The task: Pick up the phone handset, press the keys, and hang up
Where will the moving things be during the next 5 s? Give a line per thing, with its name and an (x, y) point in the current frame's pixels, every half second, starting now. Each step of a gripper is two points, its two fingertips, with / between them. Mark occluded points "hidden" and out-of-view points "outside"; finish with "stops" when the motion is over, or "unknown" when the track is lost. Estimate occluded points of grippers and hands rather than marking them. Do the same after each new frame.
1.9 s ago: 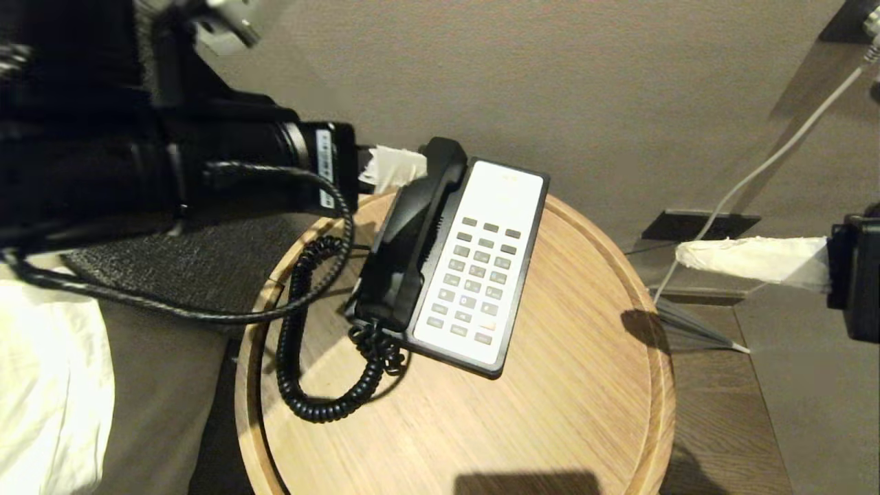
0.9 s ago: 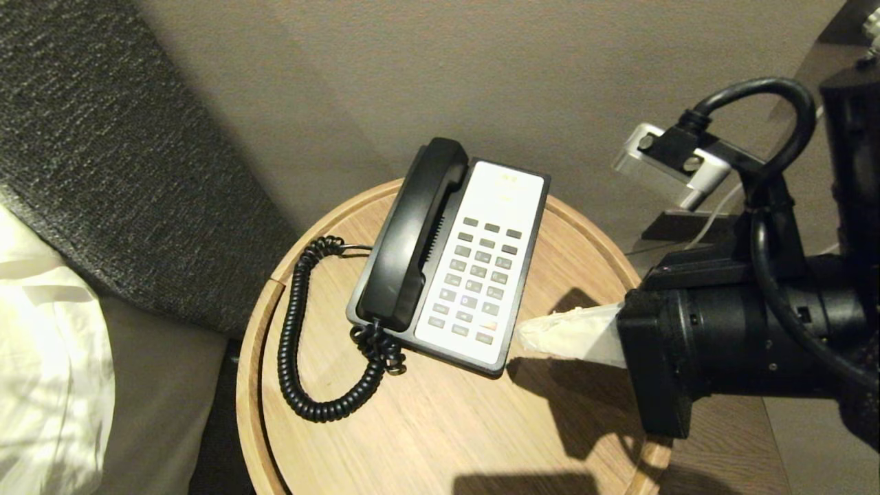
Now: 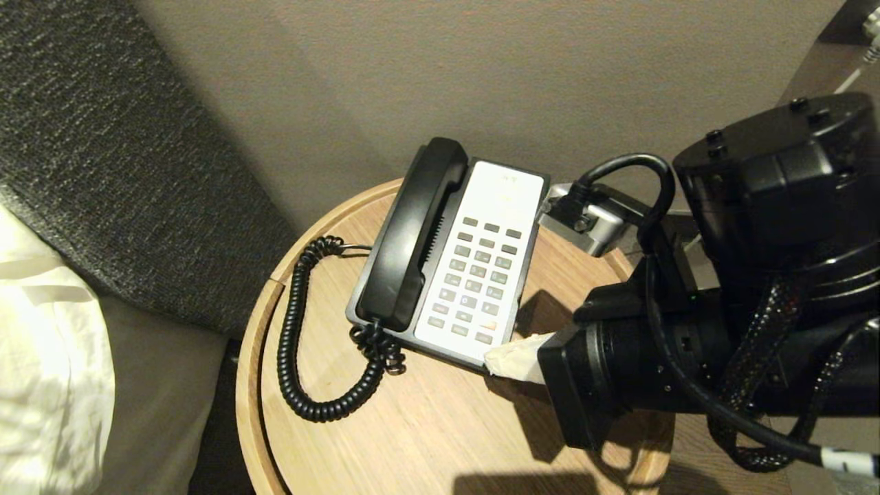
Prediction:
robot's right gripper: (489, 360)/(491, 358) (484, 349)/(486, 347) (482, 336)/(484, 335) (482, 335)/(484, 334) (500, 315)/(502, 314) (537, 284)/(539, 283) (554, 263)/(556, 262) (558, 253)/(560, 252) (563, 251)/(565, 251) (581, 239)/(582, 239) (639, 235)/(640, 235)

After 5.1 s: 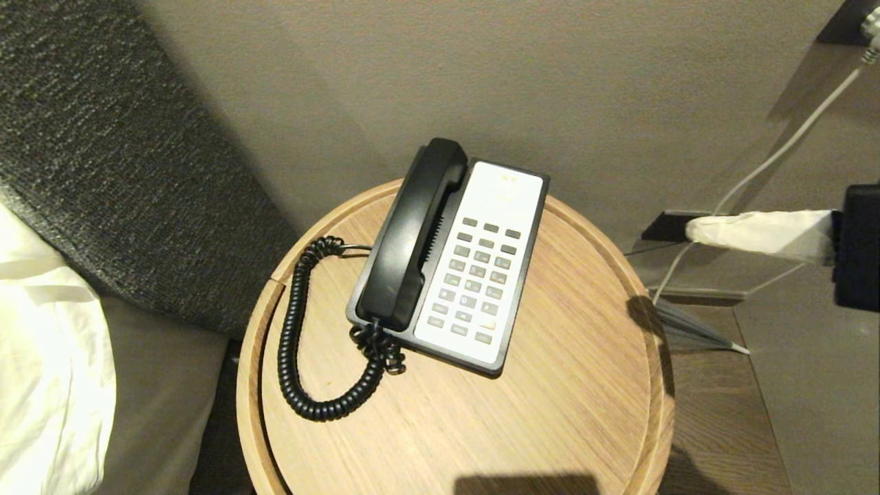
robot's right gripper: (694, 228)/(696, 228) outside outside outside stops

